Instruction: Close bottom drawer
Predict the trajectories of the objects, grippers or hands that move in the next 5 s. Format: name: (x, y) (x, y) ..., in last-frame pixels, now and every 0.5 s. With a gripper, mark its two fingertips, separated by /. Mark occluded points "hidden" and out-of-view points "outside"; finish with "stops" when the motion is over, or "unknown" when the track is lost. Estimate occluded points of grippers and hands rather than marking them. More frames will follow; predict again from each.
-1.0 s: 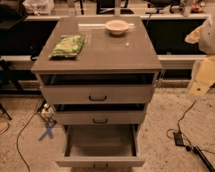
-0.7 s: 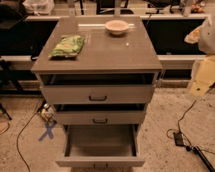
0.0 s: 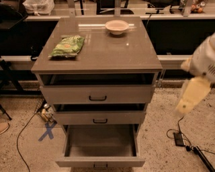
robot gripper with yellow fingers: (180, 116)/(176, 109) (153, 139)/(150, 133) (133, 156)/(131, 151) (121, 168)/(119, 163) (117, 170)/(115, 166) (112, 171)/(111, 168) (108, 171)/(105, 171) (108, 171)/(105, 171) (107, 171)/(105, 171) (113, 171)/(112, 168) (114, 169)/(113, 166)

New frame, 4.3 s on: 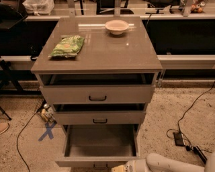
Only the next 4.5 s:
grey drawer with black handle: (100, 144) (100, 144) (100, 144) (101, 143) (101, 138) (101, 135) (101, 132) (101, 128) (101, 126) (101, 125)
robot gripper with yellow fingers: (113, 171)/(112, 169) (113, 170)/(113, 167) (114, 168)/(114, 165) (115, 165)/(114, 161) (114, 158)/(114, 155) (113, 154)/(113, 151) (113, 152)/(113, 149) (112, 148)/(112, 145) (112, 144)/(112, 141) (112, 140)/(112, 137)

